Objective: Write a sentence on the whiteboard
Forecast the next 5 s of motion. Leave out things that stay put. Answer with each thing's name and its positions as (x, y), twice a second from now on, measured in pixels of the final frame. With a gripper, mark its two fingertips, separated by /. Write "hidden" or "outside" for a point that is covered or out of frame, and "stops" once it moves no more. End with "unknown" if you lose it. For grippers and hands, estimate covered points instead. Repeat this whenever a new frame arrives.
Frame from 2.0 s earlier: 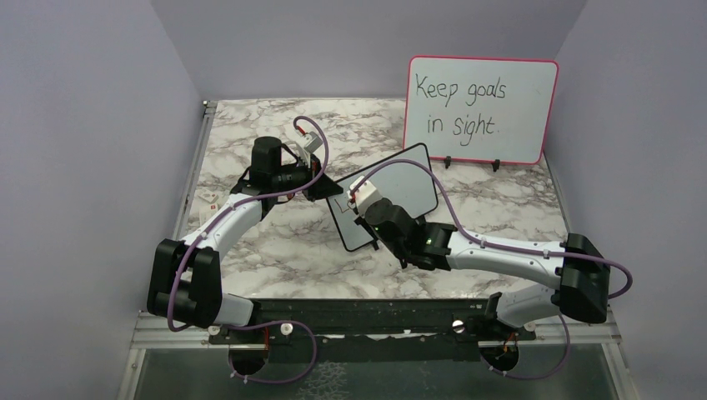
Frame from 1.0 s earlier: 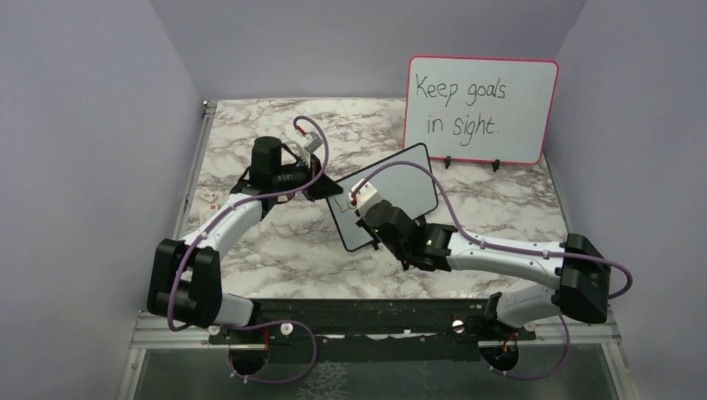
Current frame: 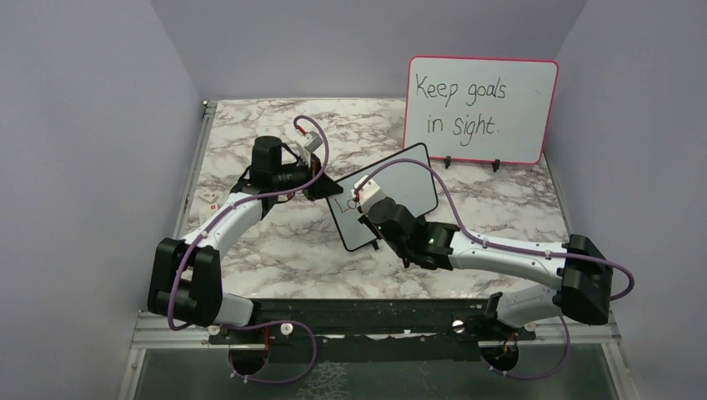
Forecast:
white marker pen: (362, 211) (365, 208) (367, 205) (371, 204) (372, 205) (371, 204) stops

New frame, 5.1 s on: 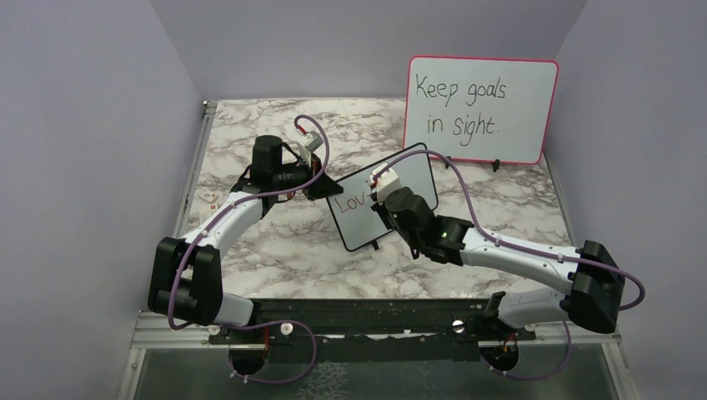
white marker pen: (374, 200) (374, 201) (374, 202) (373, 202) (375, 203) (376, 204) (378, 204) (383, 203) (393, 200) (399, 195) (397, 194)
robot's right gripper: (381, 199)/(384, 197) (380, 200)/(382, 198) (376, 200)/(379, 198) (377, 203)/(380, 201) (379, 207)/(382, 204) (382, 206)/(384, 204) (385, 206)/(388, 204) (387, 204)/(390, 202) (398, 198)/(401, 196) stops

